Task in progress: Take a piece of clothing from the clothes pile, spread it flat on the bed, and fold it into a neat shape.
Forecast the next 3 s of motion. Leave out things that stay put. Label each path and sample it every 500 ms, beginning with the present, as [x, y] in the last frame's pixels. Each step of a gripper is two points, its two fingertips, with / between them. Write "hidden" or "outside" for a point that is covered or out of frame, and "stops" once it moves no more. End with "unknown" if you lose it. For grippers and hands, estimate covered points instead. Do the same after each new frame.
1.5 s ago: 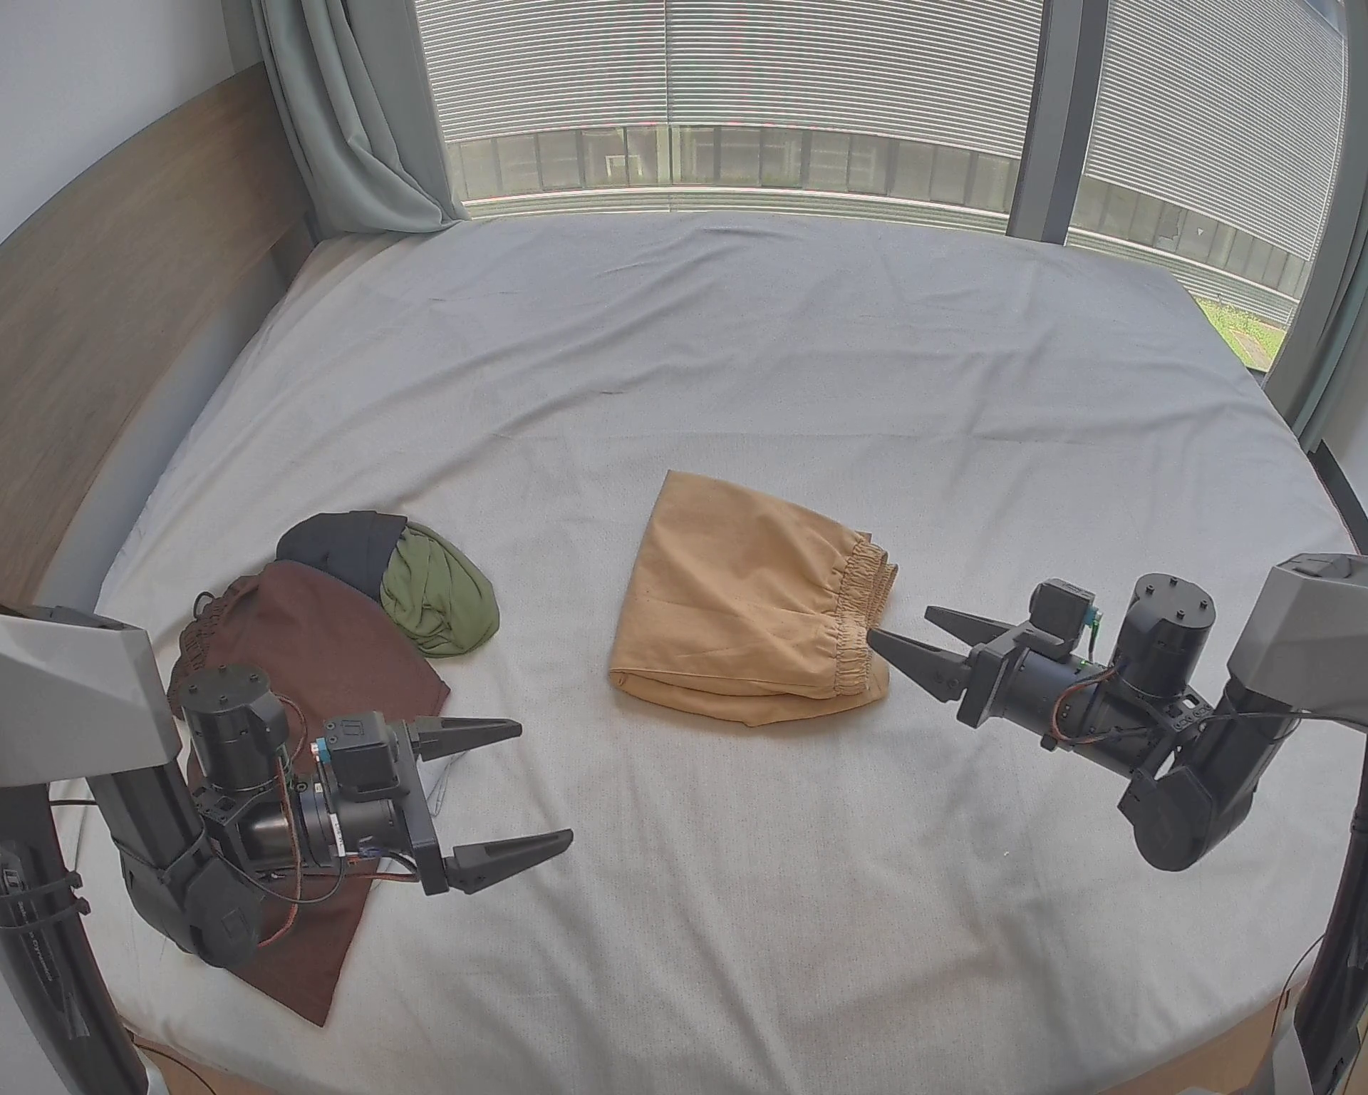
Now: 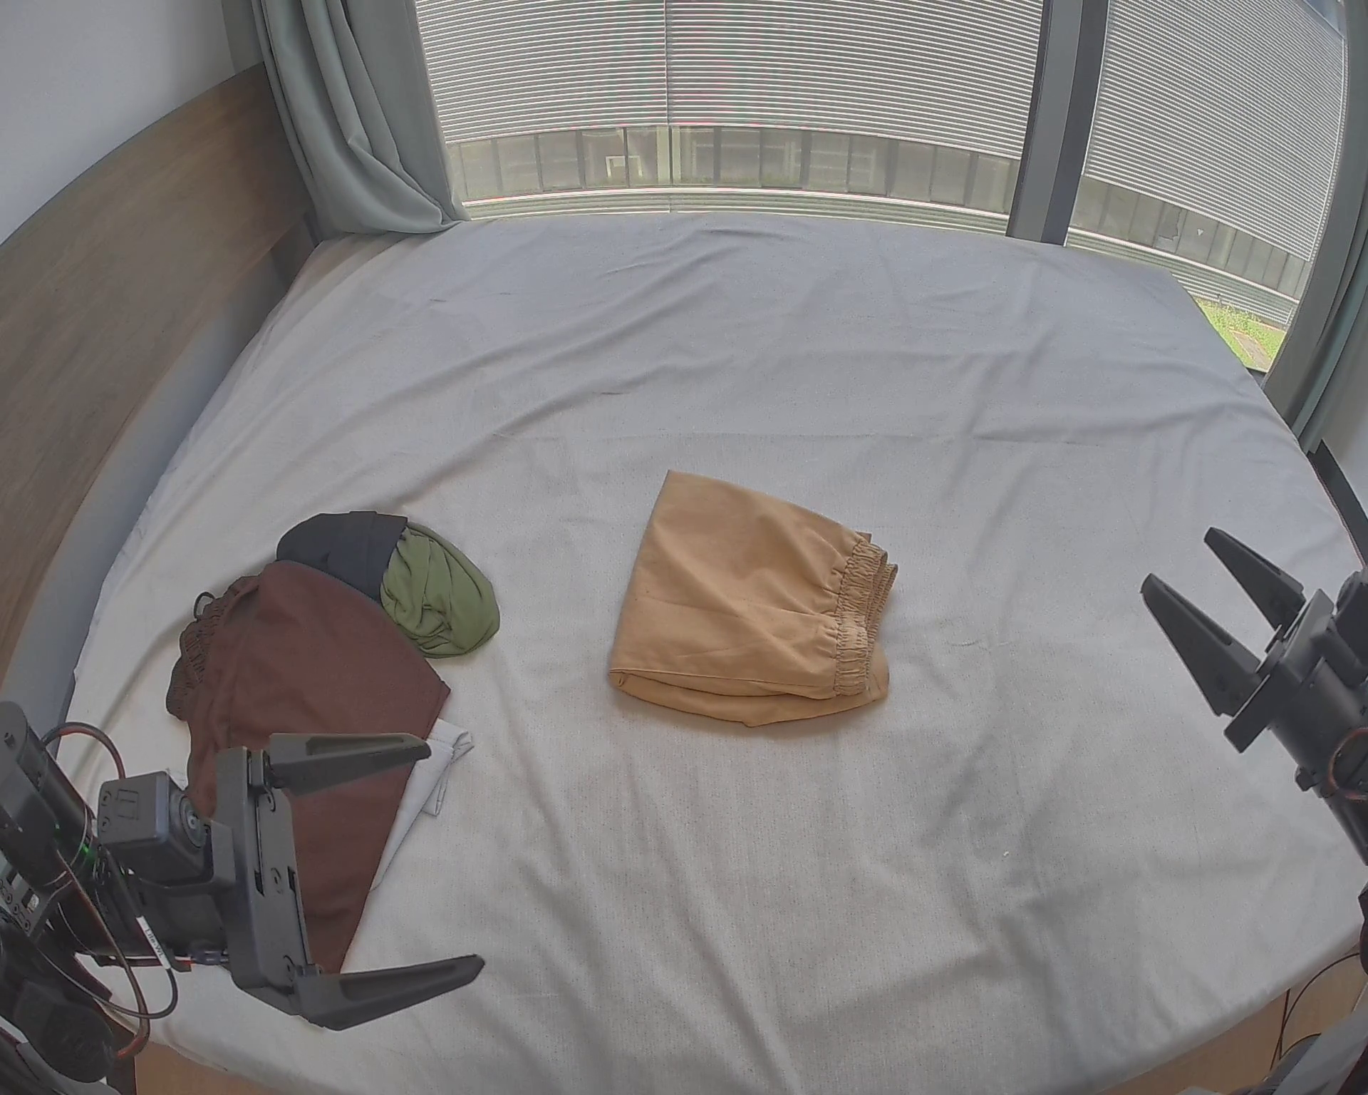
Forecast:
robot's left gripper: [422, 755]/[472, 960] [387, 758]/[438, 987] [353, 816]/[407, 1045] [249, 923]/outside [189, 1009]/outside [117, 923]/[229, 1059] [69, 907]/[175, 989]
robot's right gripper: [1155, 577]/[1215, 531] [1242, 575]/[1294, 528] [1318, 602]/[1364, 543] outside [1318, 895]/outside [1289, 917]/[1361, 858] [1285, 921]/[1360, 861]

